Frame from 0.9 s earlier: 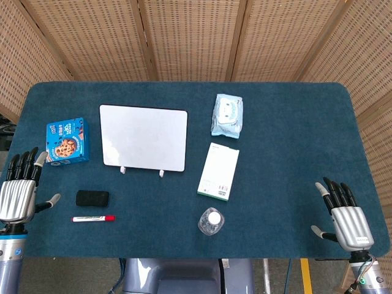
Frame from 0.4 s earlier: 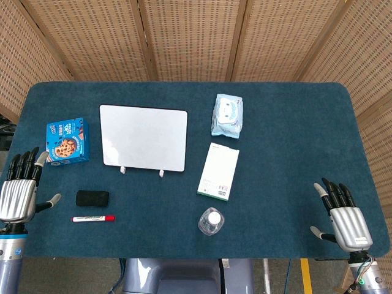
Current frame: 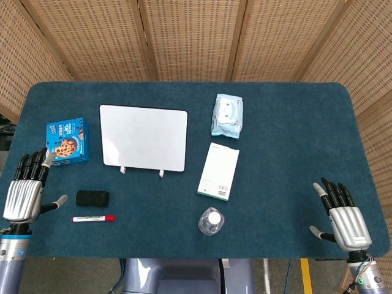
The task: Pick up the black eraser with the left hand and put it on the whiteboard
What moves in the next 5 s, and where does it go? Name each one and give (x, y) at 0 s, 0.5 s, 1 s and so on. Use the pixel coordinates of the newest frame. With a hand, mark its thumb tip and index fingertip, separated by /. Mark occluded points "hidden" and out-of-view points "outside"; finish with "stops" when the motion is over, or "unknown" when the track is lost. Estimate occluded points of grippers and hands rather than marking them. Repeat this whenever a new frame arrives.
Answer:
black eraser: (92, 198) (92, 198) (92, 198) (92, 198) (92, 198) (92, 198) (92, 198) (92, 198) (92, 198) (93, 196) (96, 183)
left robot hand: (66, 196)/(55, 154) (77, 203)/(73, 165) (81, 206)/(82, 173) (85, 205)/(89, 174) (85, 208)/(91, 179) (87, 210)/(93, 182) (88, 210)/(94, 183) (91, 210)/(97, 185) (93, 209)/(98, 187) (94, 206)/(99, 185) (97, 193)/(101, 172)

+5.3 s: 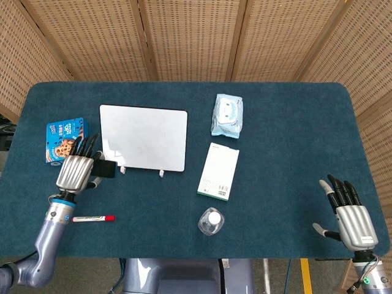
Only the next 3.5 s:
black eraser: (99, 168) (110, 139) (129, 128) (141, 130) stops
left robot hand: (100, 178)/(104, 157) (110, 149)/(113, 129) (127, 138)/(133, 119) (138, 140)/(146, 121) (137, 141)/(145, 123) (137, 141)/(146, 122) (136, 142)/(145, 121) (135, 143)/(146, 117)
right robot hand: (314, 224)/(320, 181) (315, 221)/(323, 178) (317, 219)/(325, 176) stops

